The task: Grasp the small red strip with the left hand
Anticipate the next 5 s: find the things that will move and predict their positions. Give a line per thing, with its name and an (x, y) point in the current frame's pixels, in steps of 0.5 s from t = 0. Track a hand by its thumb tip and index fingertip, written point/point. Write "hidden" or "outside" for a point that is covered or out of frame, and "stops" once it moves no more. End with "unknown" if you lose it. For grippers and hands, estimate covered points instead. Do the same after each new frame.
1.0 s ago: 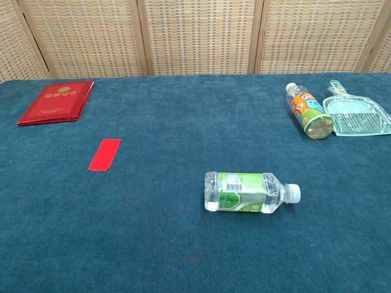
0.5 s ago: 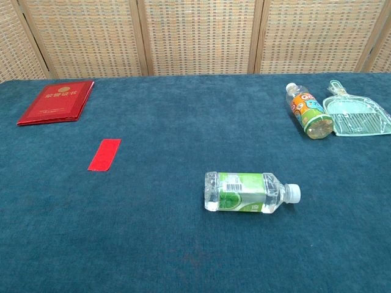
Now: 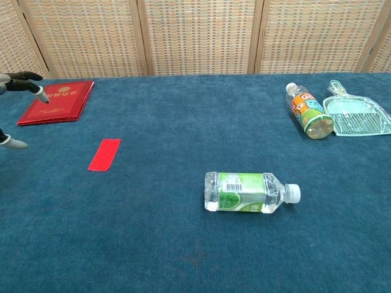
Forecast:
left robot hand: (27, 146)/(48, 101) (76, 165)/(90, 132) (92, 171)/(104, 140) (97, 173)/(108, 142) (99, 139)/(108, 114) (89, 168)/(95, 151) (94, 171)/(99, 157) (96, 171)/(100, 158) (98, 170)/(102, 160) (98, 169)/(98, 161) (99, 169)/(96, 162)

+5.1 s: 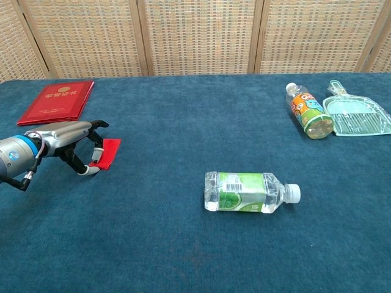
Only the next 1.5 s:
small red strip: (105, 154) (106, 151) (107, 148) (122, 108)
left robot hand: (99, 168)/(95, 162) (98, 159)/(95, 155) (99, 153)/(97, 148) (114, 104)/(112, 100)

